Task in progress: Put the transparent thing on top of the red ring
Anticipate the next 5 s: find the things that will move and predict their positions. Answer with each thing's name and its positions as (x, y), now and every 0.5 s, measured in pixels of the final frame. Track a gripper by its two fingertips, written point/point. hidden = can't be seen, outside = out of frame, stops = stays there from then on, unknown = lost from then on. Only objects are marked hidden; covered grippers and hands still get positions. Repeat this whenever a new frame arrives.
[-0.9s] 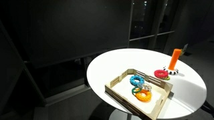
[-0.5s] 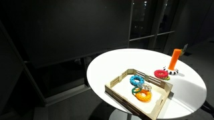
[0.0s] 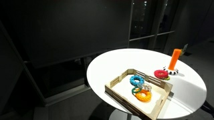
gripper: outside (204, 31)/(198, 37) (182, 40)/(174, 45) (180, 42)/(172, 47) (172, 46)/(164, 51) (156, 58)/(148, 64) (153, 72)/(145, 79) (152, 81)/(144, 89) (149, 84)/(142, 92) (146, 84)/(140, 92) (145, 85)/(139, 91)

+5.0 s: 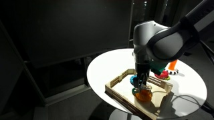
transparent plastic ring: (145, 87) (144, 85) (143, 77) (147, 66) (154, 62) (159, 64) (162, 69) (162, 71) stops
gripper: (145, 85)/(139, 91) (142, 86)/(140, 88) (141, 77)/(139, 79) (145, 64)/(142, 66) (154, 61)/(151, 62) (158, 65)/(155, 66) (160, 69)/(158, 71) (162, 69)/(158, 72) (163, 67)/(155, 72) (163, 64)/(155, 69) (171, 54)/(163, 58)

